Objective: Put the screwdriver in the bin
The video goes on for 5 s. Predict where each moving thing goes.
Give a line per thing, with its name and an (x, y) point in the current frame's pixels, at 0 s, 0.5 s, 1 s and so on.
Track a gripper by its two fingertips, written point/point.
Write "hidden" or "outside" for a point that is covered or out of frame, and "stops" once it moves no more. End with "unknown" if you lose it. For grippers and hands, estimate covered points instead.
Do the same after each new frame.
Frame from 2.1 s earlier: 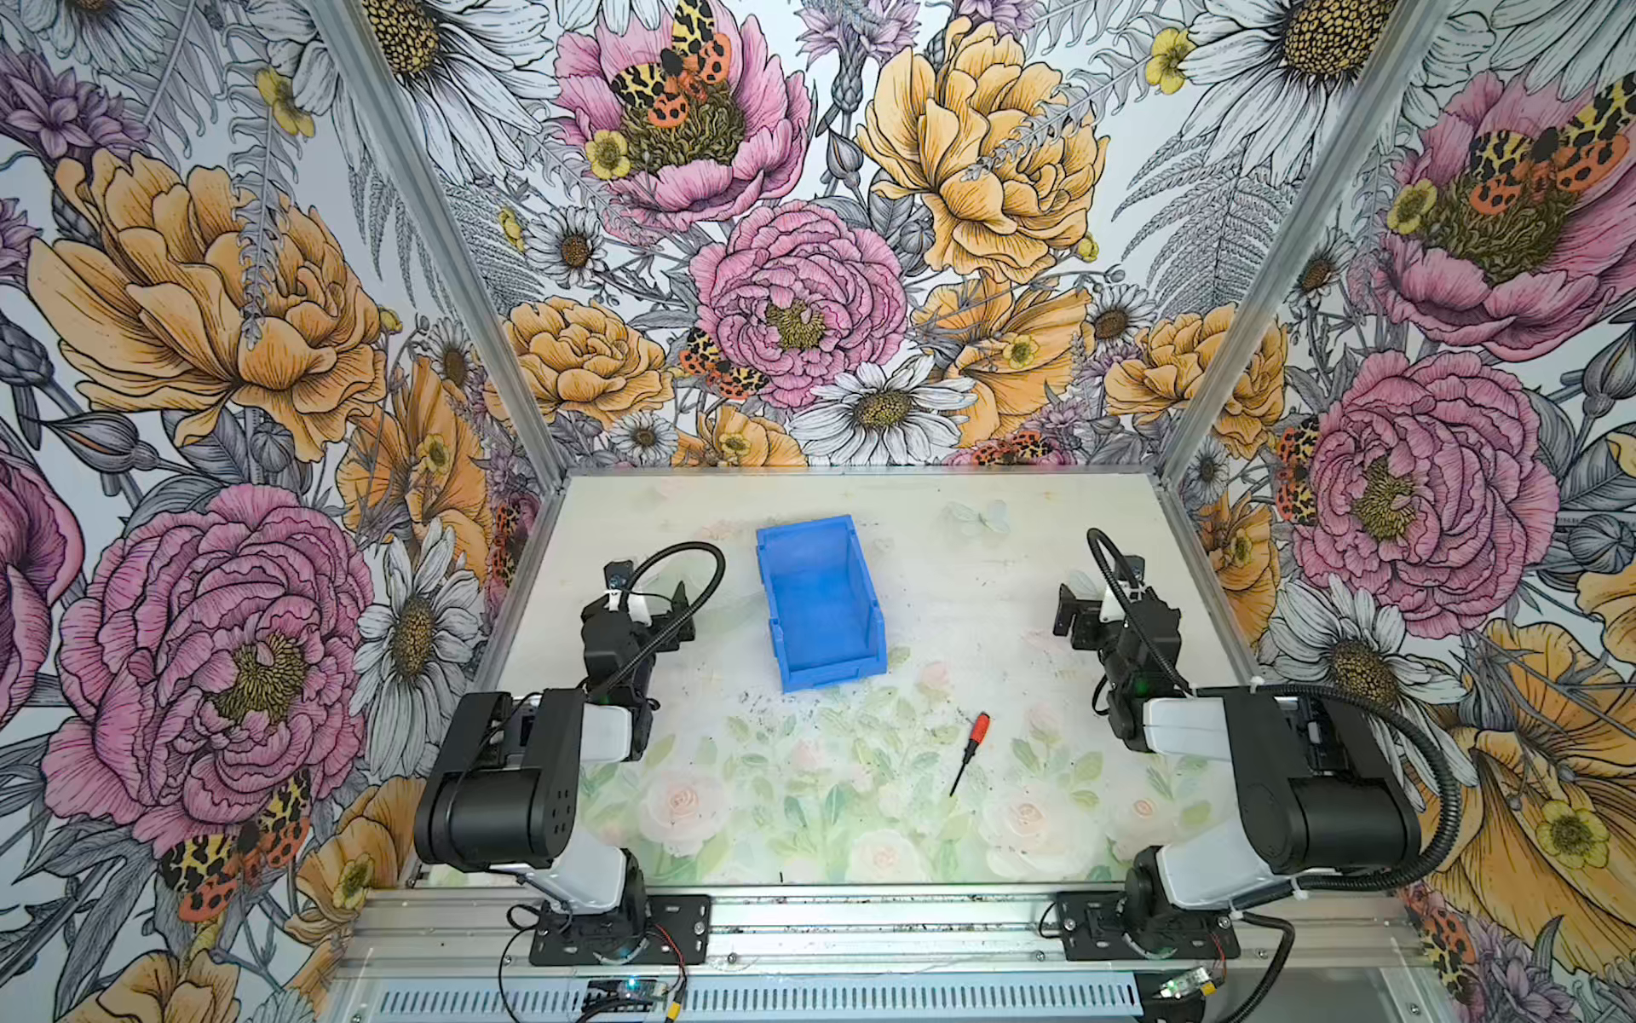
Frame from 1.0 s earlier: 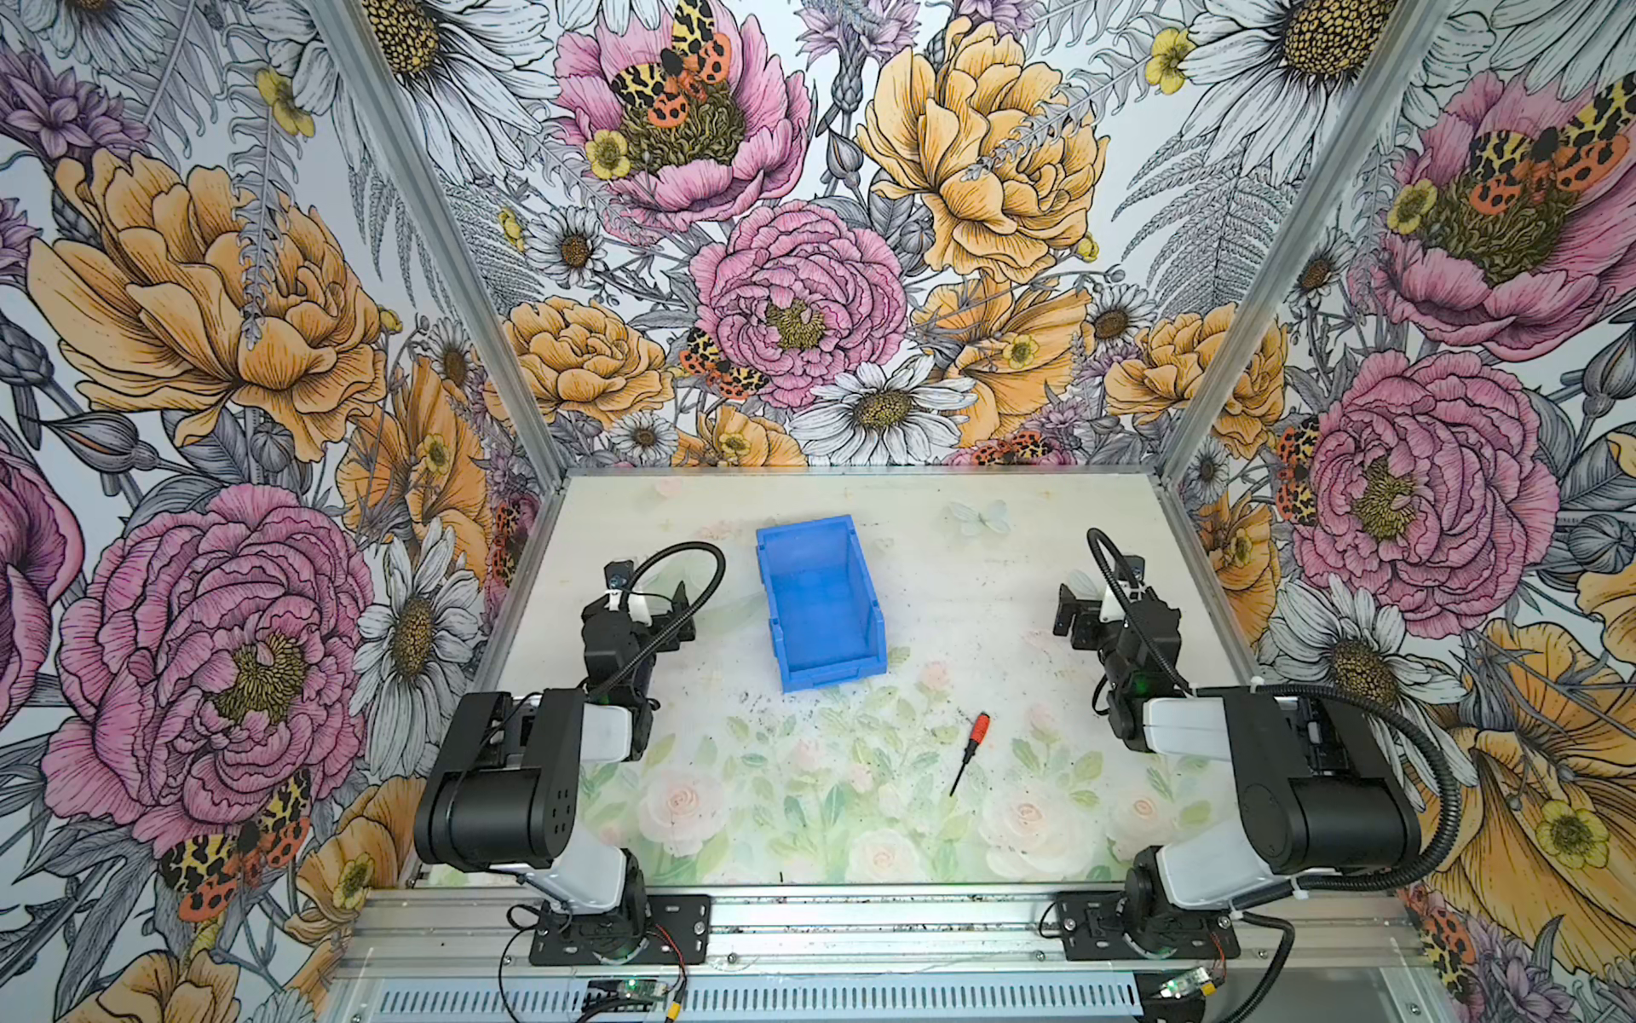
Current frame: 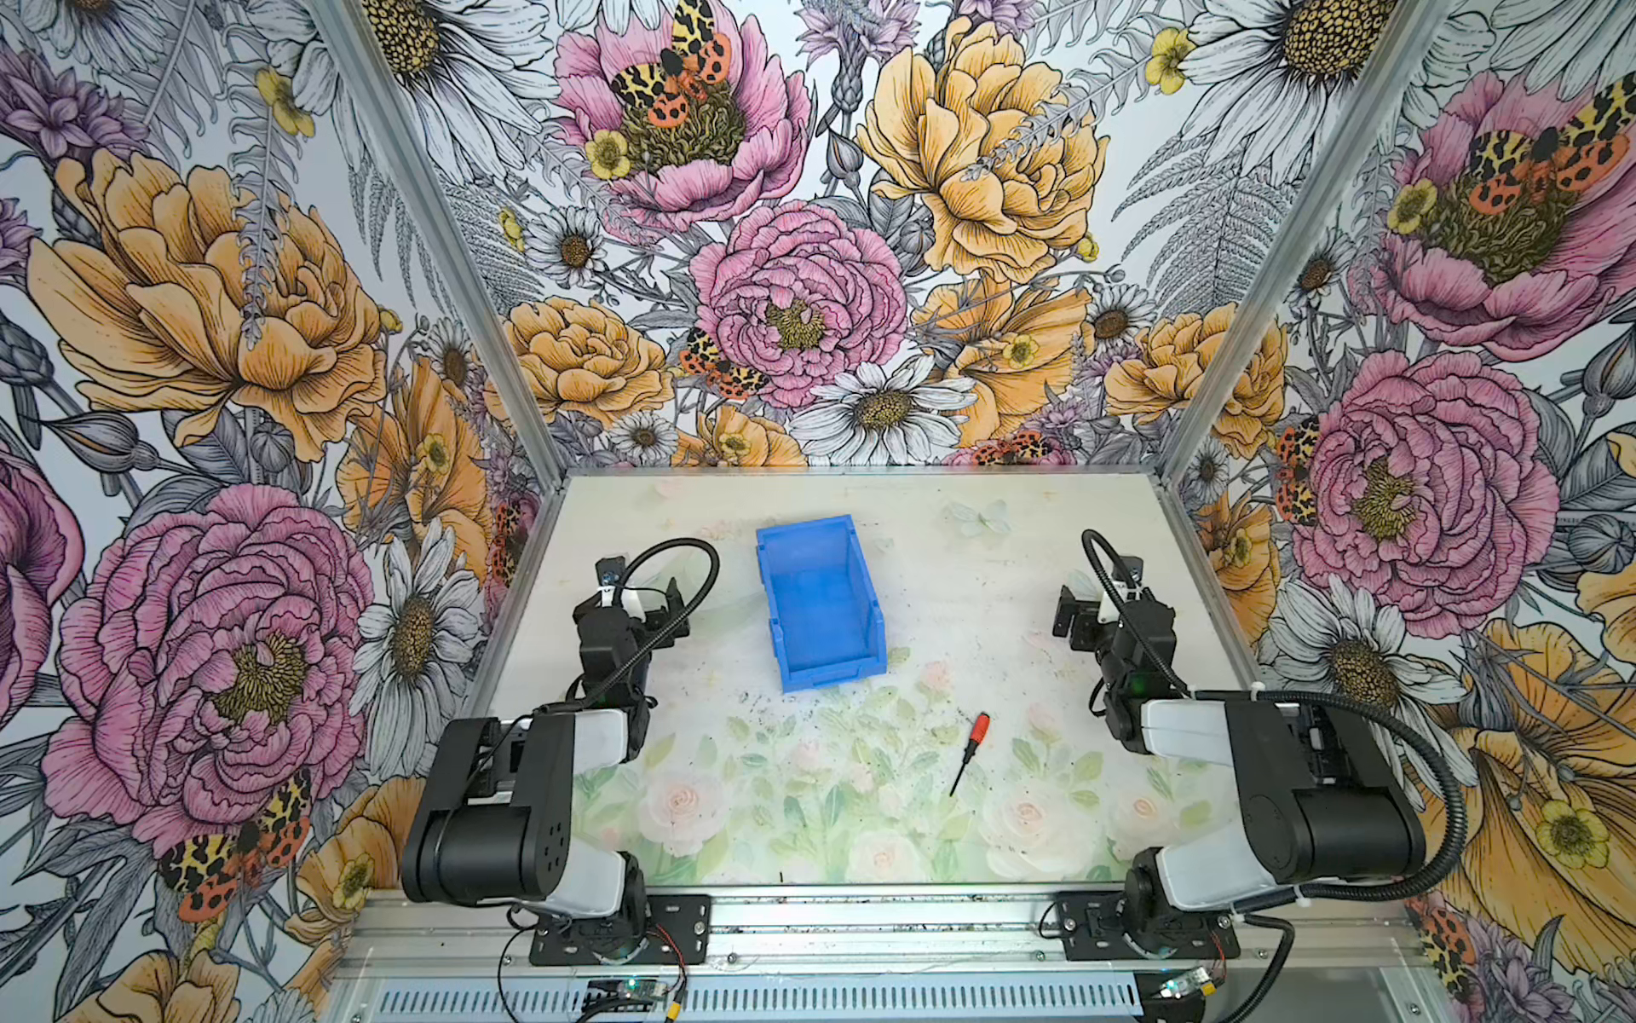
red-handled screwdriver: (971, 749) (971, 749) (971, 749) (971, 749) (971, 749) (971, 749) (976, 754) (953, 694) (904, 612) (848, 591) (816, 598)
left gripper: (631, 588)/(675, 583) (619, 578)/(662, 570) (649, 594)/(691, 590) (721, 636)/(764, 650) (778, 677)/(825, 704) (782, 684)/(828, 710) (782, 685)/(828, 711) (770, 675)/(817, 696) (746, 657)/(796, 672) (703, 639)/(751, 643) (672, 626)/(718, 622)
right gripper: (1066, 591)/(1107, 593) (1074, 570)/(1117, 575) (1043, 611)/(1084, 617) (989, 667)/(1029, 671) (968, 702)/(1008, 708) (966, 724)/(1000, 729) (972, 728)/(992, 731) (947, 667)/(962, 668) (895, 587)/(912, 587) (840, 567)/(856, 567) (807, 574)/(823, 574)

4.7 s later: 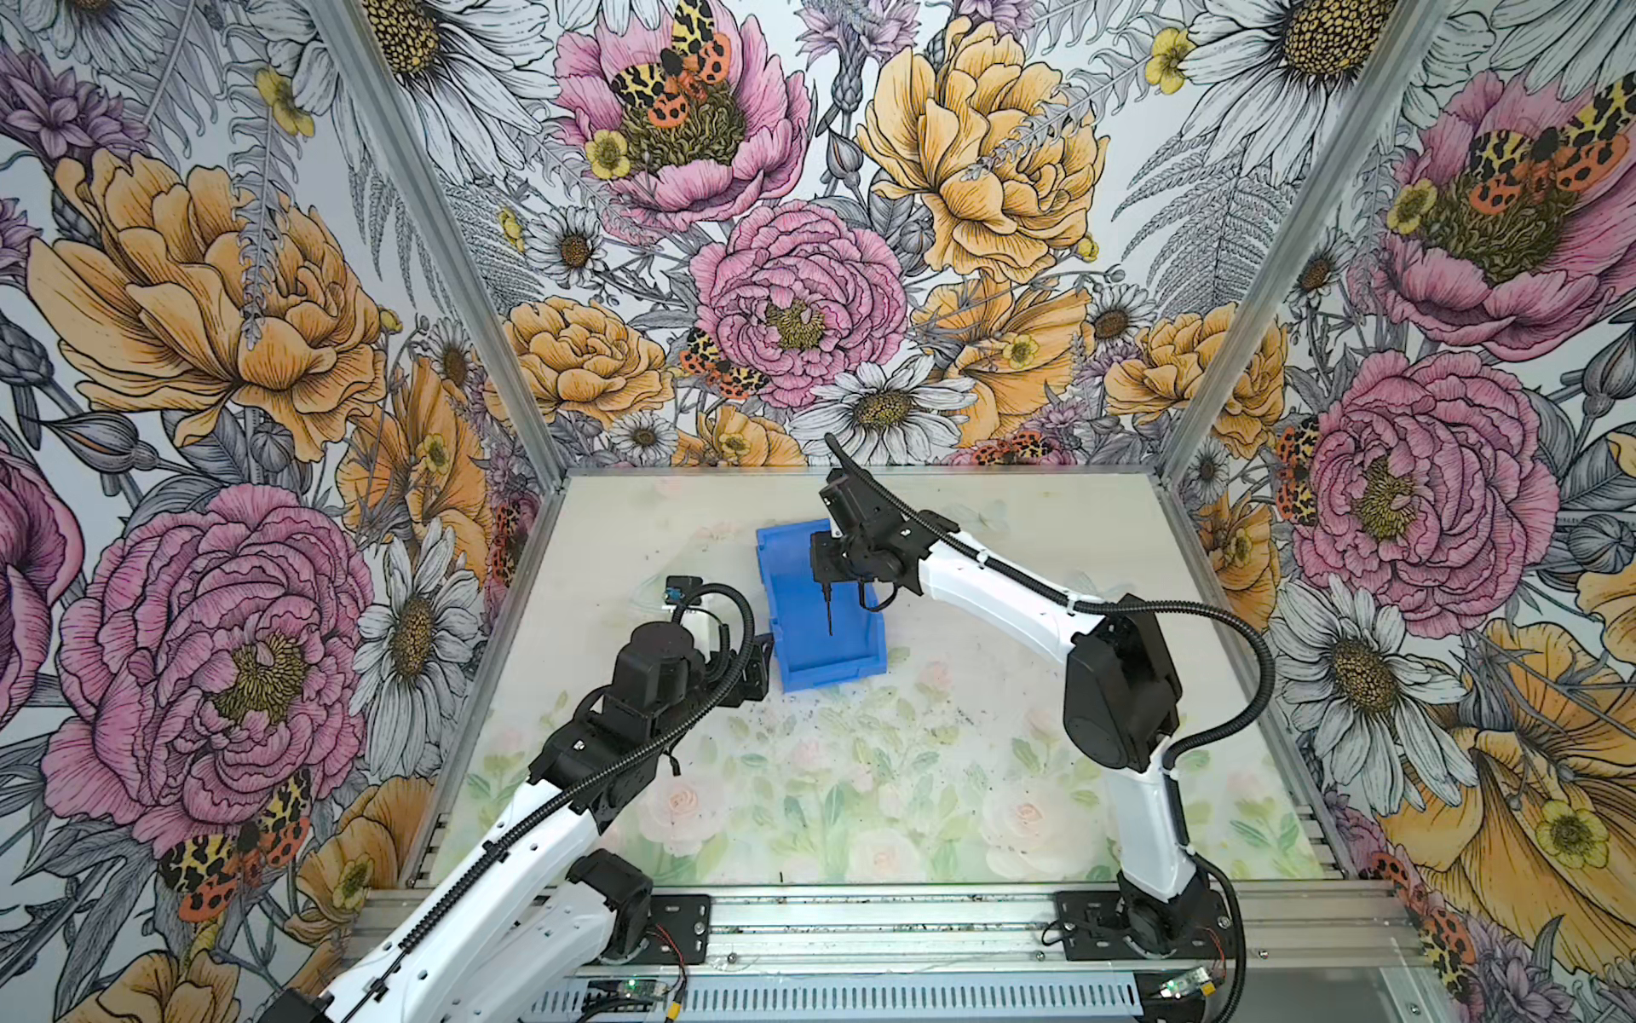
red-handled screwdriver: (826, 591) (810, 602) (808, 615) stops
left gripper: (683, 632)/(729, 629) (664, 623)/(710, 618) (658, 621)/(704, 616) (657, 621)/(703, 616) (654, 624)/(700, 619) (643, 629)/(689, 624) (634, 634)/(683, 628) (636, 640)/(690, 633) (640, 647)/(696, 639) (630, 645)/(682, 637) (658, 611)/(702, 604)
right gripper: (818, 568)/(833, 568) (800, 579)/(815, 579) (798, 594)/(813, 592) (800, 600)/(815, 598) (792, 604)/(821, 601) (802, 604)/(835, 598) (849, 612)/(885, 604) (938, 622)/(978, 615) (1021, 615)/(1064, 612) (1096, 632)/(1140, 639) (1091, 630)/(1135, 638)

